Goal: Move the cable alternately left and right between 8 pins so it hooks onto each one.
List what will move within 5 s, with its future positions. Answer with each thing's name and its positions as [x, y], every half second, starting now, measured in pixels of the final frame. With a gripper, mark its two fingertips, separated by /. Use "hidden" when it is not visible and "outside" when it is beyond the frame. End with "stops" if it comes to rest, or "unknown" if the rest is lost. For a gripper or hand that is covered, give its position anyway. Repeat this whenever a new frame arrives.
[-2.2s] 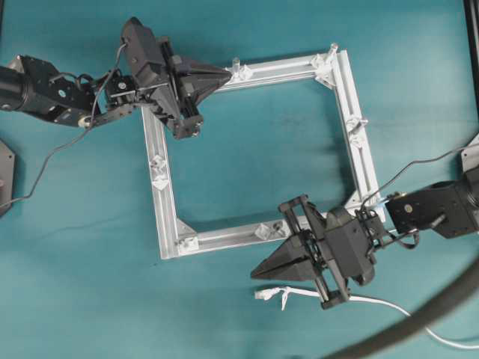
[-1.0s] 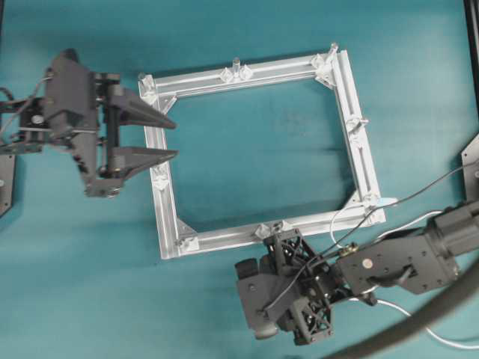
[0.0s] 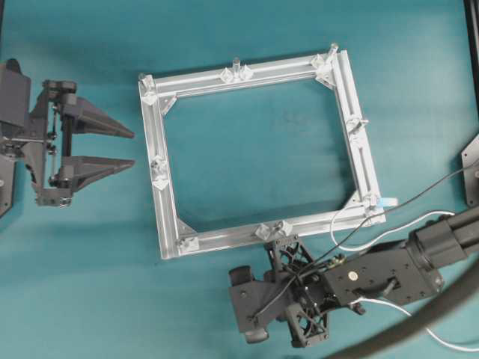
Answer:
white cable: [397, 275] [397, 275] [400, 275] [398, 269] [392, 258] [376, 252] [364, 254] [352, 254] [338, 252] [326, 247] [319, 244]
left gripper: [134, 135]/[135, 162] [94, 137]/[93, 165] [77, 141]/[75, 168] [70, 142]/[68, 171] [70, 141]/[69, 172] [70, 141]/[69, 172] [70, 145]/[69, 174] stops
right gripper: [276, 289]/[278, 292] [288, 275]/[289, 278] [305, 261]/[305, 264] [298, 227]/[296, 230] [275, 182]/[273, 185] [242, 198]/[242, 201] [234, 242]/[235, 245] [218, 274]/[219, 277] [186, 283]/[188, 286] [164, 272]/[164, 275] [162, 245]/[160, 247]

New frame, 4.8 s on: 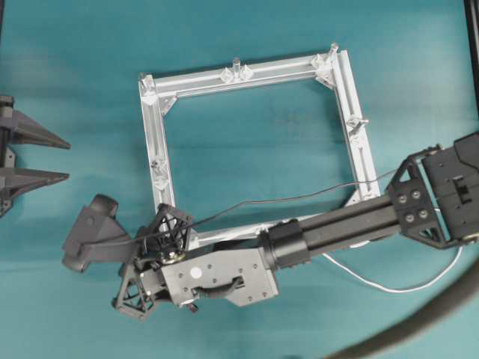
white cable: [320, 245] [318, 242] [314, 236] [301, 224] [289, 219] [278, 214] [266, 209] [255, 204] [253, 201] stops
right gripper: [159, 256]/[157, 259] [166, 230]/[164, 233] [190, 207]/[187, 209] [195, 149]/[193, 151] [176, 128]/[174, 130] [156, 108]/[154, 110] [143, 94]/[141, 97] [141, 72]/[139, 75] [149, 64]/[147, 66] [152, 70]/[149, 72] [162, 74]/[159, 77]

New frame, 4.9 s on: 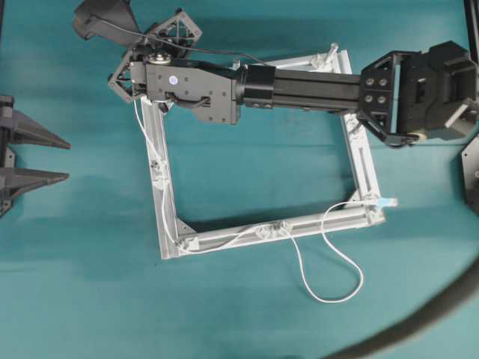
white cable: [251, 200] [245, 195] [239, 189] [237, 182] [237, 174] [236, 167] [238, 161] [240, 158] [242, 156] stops
right gripper: [157, 70]/[155, 73] [182, 92]/[180, 94] [206, 113]/[204, 116] [242, 117]/[240, 119] [280, 115]/[278, 118] [318, 114]/[315, 116] [334, 77]/[332, 80] [345, 58]/[343, 60] [349, 50]/[346, 52] [350, 54]/[348, 56] [350, 58]/[348, 60]

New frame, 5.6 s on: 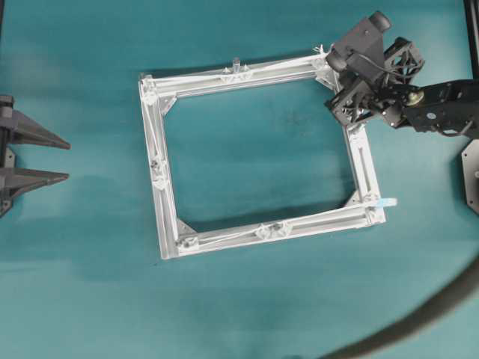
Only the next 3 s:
right gripper: [350, 62]/[348, 64] [349, 61]/[347, 64] [350, 58]/[342, 65] [350, 63]/[334, 79] [348, 77]/[330, 94] [364, 73]/[349, 94] [385, 69]/[374, 94]

